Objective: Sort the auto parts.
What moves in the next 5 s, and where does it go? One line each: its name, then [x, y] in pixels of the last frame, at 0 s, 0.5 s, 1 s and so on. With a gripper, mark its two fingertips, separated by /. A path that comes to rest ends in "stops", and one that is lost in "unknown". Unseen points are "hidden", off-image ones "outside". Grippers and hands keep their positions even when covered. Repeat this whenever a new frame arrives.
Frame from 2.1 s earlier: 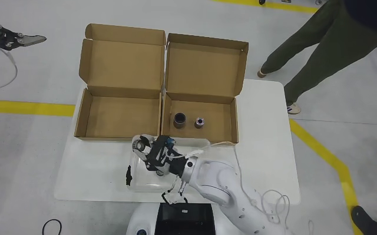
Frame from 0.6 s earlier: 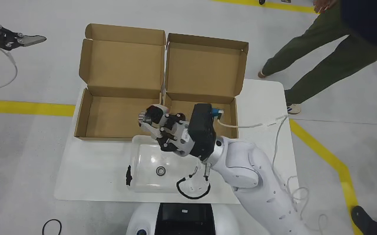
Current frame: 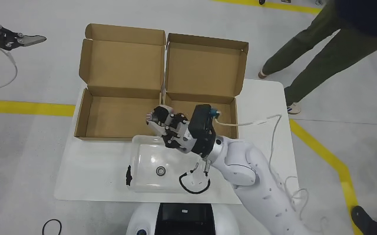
small metal bearing: [151, 119] hidden hidden hidden hidden hidden hidden [144, 125] stops
robot's right gripper: [148, 122]/[152, 116] [145, 131]/[148, 126] [138, 125]/[141, 122] [135, 123]/[138, 119] [137, 123]/[142, 118] [123, 121]/[133, 110] [119, 147]/[126, 127] [149, 166]/[155, 145] [147, 166]/[152, 146] stops

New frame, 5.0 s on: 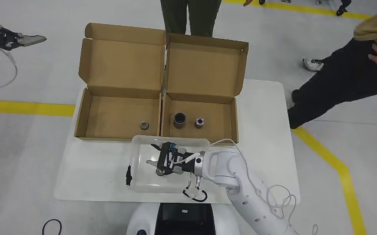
small metal bearing: [160, 171] hidden hidden hidden hidden hidden hidden [143, 163] [139, 151] [138, 148] [137, 132]
robot's right gripper: [147, 166]/[152, 146] [147, 166]/[152, 146] [151, 173]/[156, 155] [156, 179]/[159, 162] [157, 182]/[160, 165] [157, 180]/[160, 164] [156, 171]/[157, 167] [141, 167]/[142, 163] [137, 150]/[139, 145] [135, 152]/[136, 148] [134, 142]/[136, 137]

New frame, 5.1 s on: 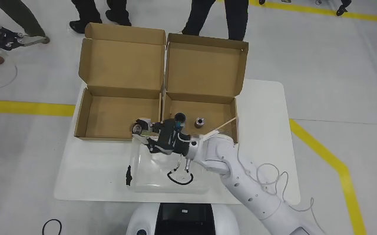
small metal bearing: [137, 129] [132, 114] [133, 113] hidden hidden hidden hidden hidden [151, 118] stops
robot's right gripper: [133, 133]/[134, 129] [127, 113]/[129, 108] [129, 115]/[131, 111] [136, 119]/[138, 115] [135, 117]/[137, 114] [136, 115]/[139, 111] [127, 116]/[142, 100] [108, 116]/[126, 93] [135, 123]/[160, 94] [169, 123]/[199, 98] [174, 123]/[205, 99]

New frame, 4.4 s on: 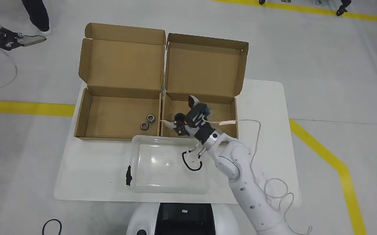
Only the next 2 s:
robot's right gripper: [161, 123]/[189, 97] [174, 123]/[205, 99] [178, 121]/[209, 98] [239, 117]/[273, 108] [257, 124]/[293, 118]

